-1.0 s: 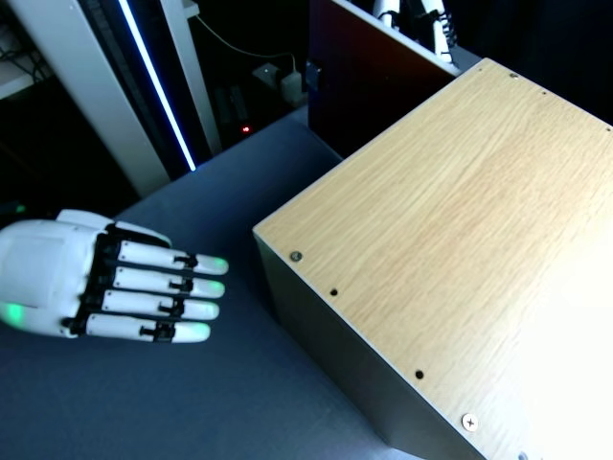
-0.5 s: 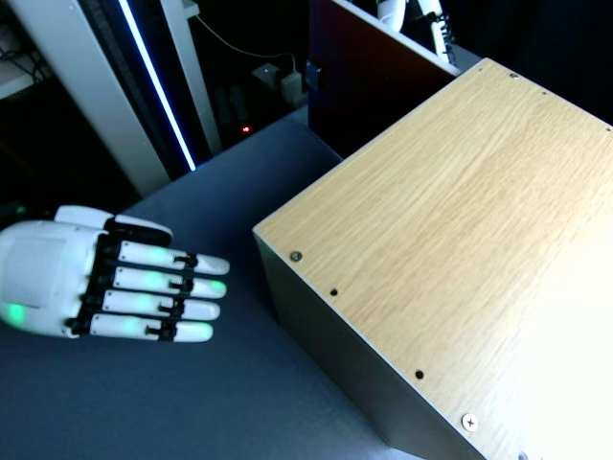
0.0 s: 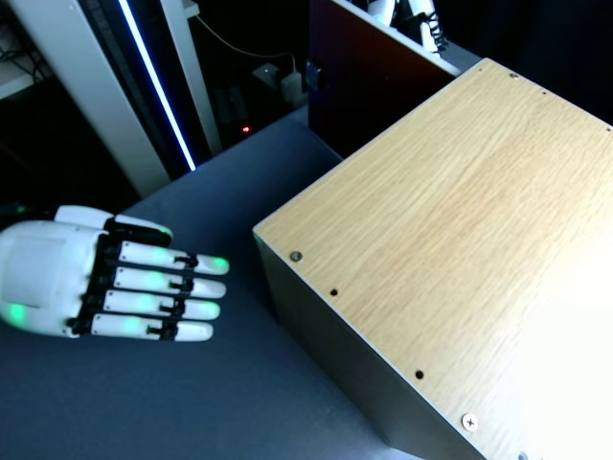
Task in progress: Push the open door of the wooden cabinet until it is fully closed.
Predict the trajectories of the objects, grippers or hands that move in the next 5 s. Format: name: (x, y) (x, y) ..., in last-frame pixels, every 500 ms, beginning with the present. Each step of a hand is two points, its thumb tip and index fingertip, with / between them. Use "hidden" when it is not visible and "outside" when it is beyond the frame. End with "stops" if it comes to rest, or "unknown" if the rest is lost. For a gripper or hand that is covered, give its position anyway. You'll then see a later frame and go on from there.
reddish-brown cabinet door: (373, 98) (372, 98) (363, 103) (353, 111) (342, 123) (336, 134) (332, 146) (336, 174) (350, 196) hidden hidden
right white robot hand: (375, 32)/(434, 73) (370, 31)/(427, 74) (359, 33)/(413, 78) (347, 38)/(396, 84) (333, 48)/(376, 95) (320, 64)/(360, 113) (313, 83)/(349, 131) (300, 104)/(330, 153) (295, 125)/(323, 170) (300, 108)/(328, 163) (306, 91)/(333, 156)

